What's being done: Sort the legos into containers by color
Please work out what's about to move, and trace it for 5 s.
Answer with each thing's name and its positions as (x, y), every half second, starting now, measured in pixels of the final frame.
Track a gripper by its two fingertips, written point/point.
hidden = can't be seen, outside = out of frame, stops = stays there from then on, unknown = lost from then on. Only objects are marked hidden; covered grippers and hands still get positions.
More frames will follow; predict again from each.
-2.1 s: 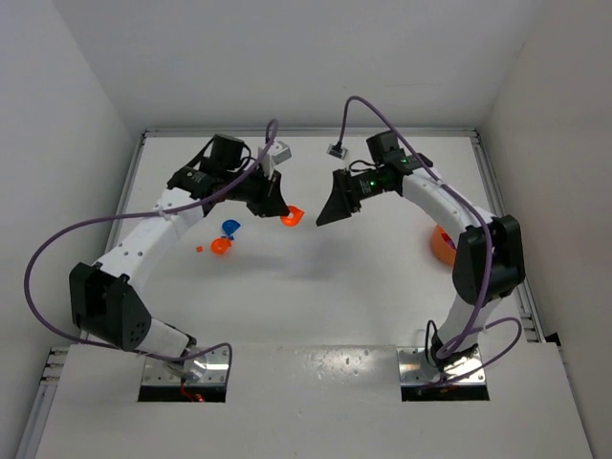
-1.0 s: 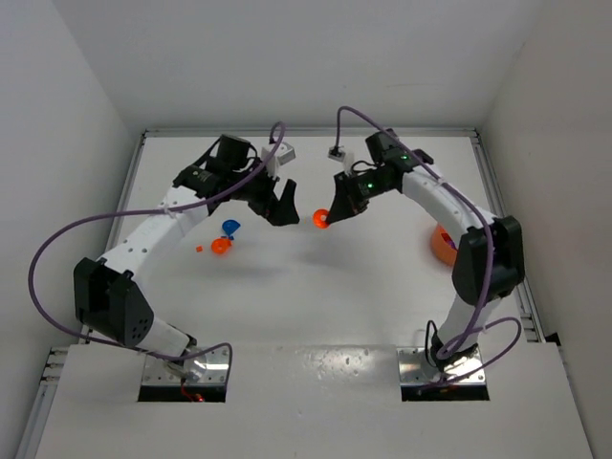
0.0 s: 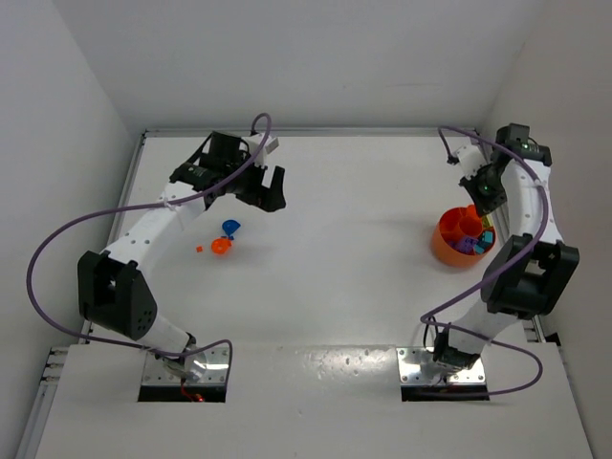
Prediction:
orange rounded lego piece: (473, 212) (469, 224) (469, 227) (469, 228) (469, 228) (469, 228) (469, 228) hidden hidden (469, 228) (469, 227)
orange rounded lego piece: (220, 246) (220, 246) (220, 246) (220, 246) (221, 247) (231, 239) (261, 211) (299, 201) (301, 202) (361, 206) (412, 209)
robot's left gripper: (259, 191)/(285, 204) (252, 188)/(278, 201) (212, 221)/(230, 228) (197, 247)/(206, 249) (209, 248)/(217, 249) (222, 247)/(222, 247) (271, 205)/(271, 205) (294, 201)/(294, 201) (297, 202)/(297, 202) (268, 198)/(293, 200) (243, 178)/(271, 187)
robot's right gripper: (481, 214)/(482, 213) (476, 231)/(484, 224) (464, 197)/(479, 188) (429, 211)/(441, 206) (429, 213)/(441, 208) (418, 218)/(428, 215) (353, 218)/(358, 218) (311, 205)/(318, 202) (302, 208)/(304, 207) (348, 209)/(350, 208) (467, 228)/(471, 227)

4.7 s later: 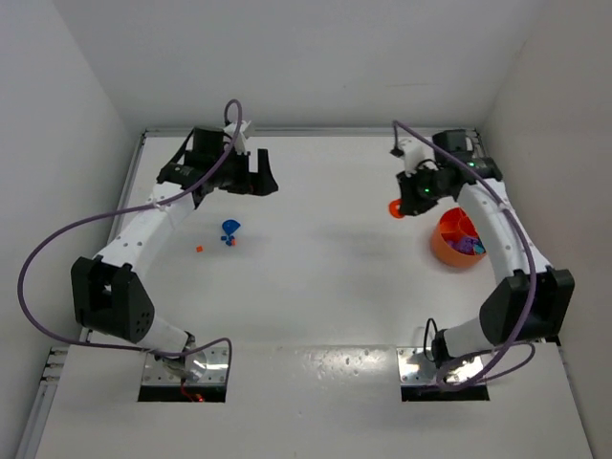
orange rounded lego piece: (397, 208) (423, 210) (449, 211) (474, 212) (475, 223) stops
robot's left gripper: (251, 184)/(279, 188) (241, 180)/(269, 190) (231, 190)/(260, 201) (227, 195)/(256, 205) (226, 196)/(255, 207) (202, 230)/(215, 240) (191, 244)/(200, 255) (195, 238)/(201, 248) (196, 240)/(201, 250) (197, 242)/(202, 252) (199, 245)/(202, 251)
robot's right gripper: (400, 211)/(403, 209) (472, 228)/(475, 227) (477, 225)/(480, 224) (481, 215)/(485, 214) (478, 228)/(484, 226) (465, 211)/(482, 206) (415, 217)/(427, 213) (405, 217)/(416, 213) stops

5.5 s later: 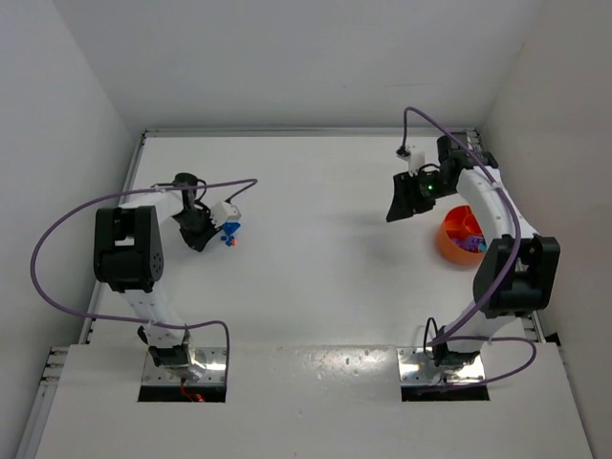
tiny orange lego brick: hidden hidden hidden (317, 242) (316, 242) (315, 240) hidden hidden (311, 227) stops
robot's left gripper: (202, 247)/(203, 250) (247, 231)/(248, 234) (293, 236)/(294, 239) (314, 241)/(315, 245) (315, 241)/(316, 245) (313, 238)/(314, 242) (307, 226)/(309, 229) stops
robot's right gripper: (388, 219)/(398, 215) (357, 223)/(362, 224) (328, 229)/(332, 232) (316, 232)/(321, 236) (314, 234)/(318, 237) (313, 234)/(315, 237) (312, 233)/(314, 236) (309, 222)/(311, 226) stops

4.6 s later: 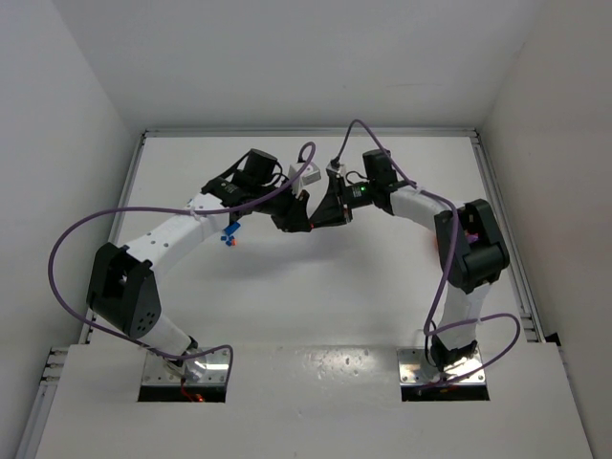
tiny orange lego brick: (311, 227) (311, 227) hidden (411, 189) (442, 196) (475, 211) hidden hidden hidden hidden hidden
robot's left gripper: (310, 225)/(312, 228) (309, 226)/(311, 228) (300, 216)/(315, 232) (262, 195)/(287, 209) (255, 194)/(280, 210) (249, 192)/(276, 207) (247, 192)/(274, 206) (243, 204)/(262, 215) (231, 236)/(244, 250) (240, 227)/(245, 241) (235, 235)/(238, 245)
robot's right gripper: (309, 221)/(311, 225) (308, 225)/(308, 227) (309, 228)/(309, 229) (366, 187)/(366, 188) (455, 195)/(456, 195) (476, 211)/(477, 211) (477, 221)/(481, 221) (469, 212)/(479, 212) (459, 203)/(467, 203) stops

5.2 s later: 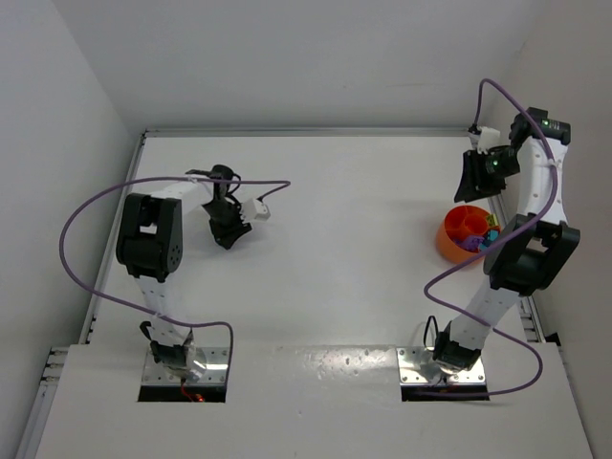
robot's left gripper: (227, 239)/(229, 249) (217, 245)/(219, 253) (229, 251)/(230, 252) (234, 250)/(234, 250) (246, 235)/(246, 235) (248, 225)/(251, 231) (246, 226)/(249, 231) (239, 229)/(242, 236) (235, 234)/(239, 242) (237, 237)/(240, 242) (241, 239)/(242, 240)
robot's right gripper: (456, 200)/(464, 200) (453, 200)/(462, 200) (453, 200)/(461, 200) (454, 200)/(461, 200) (454, 200)/(461, 200) (454, 200)/(461, 200) (454, 200)/(461, 200) (452, 199)/(459, 199) (452, 199)/(459, 199) (452, 199)/(459, 199) (445, 201)/(450, 201)

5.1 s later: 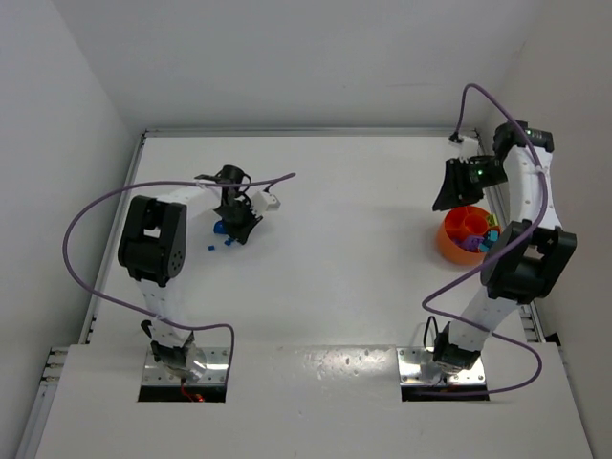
tiny orange lego brick: hidden (288, 239) (306, 237) (310, 228) (312, 223) (310, 216) (308, 217) (306, 211) (304, 208) (309, 204) (330, 204)
robot's left gripper: (245, 242)/(246, 243) (288, 241)/(288, 242) (307, 239)/(308, 240) (311, 230)/(312, 231) (312, 227)/(313, 228) (311, 217)/(312, 218) (306, 220)/(307, 221) (304, 212)/(305, 213) (302, 208)/(303, 209) (298, 201)/(305, 206) (285, 196)/(308, 216)
robot's right gripper: (434, 208)/(439, 208) (374, 225)/(376, 226) (331, 235)/(334, 239) (315, 225)/(319, 230) (311, 213)/(314, 218) (304, 203)/(307, 207) (305, 215)/(308, 221) (302, 207)/(304, 213) (299, 204)/(300, 209) (298, 204)/(299, 206) (305, 214)/(305, 216)

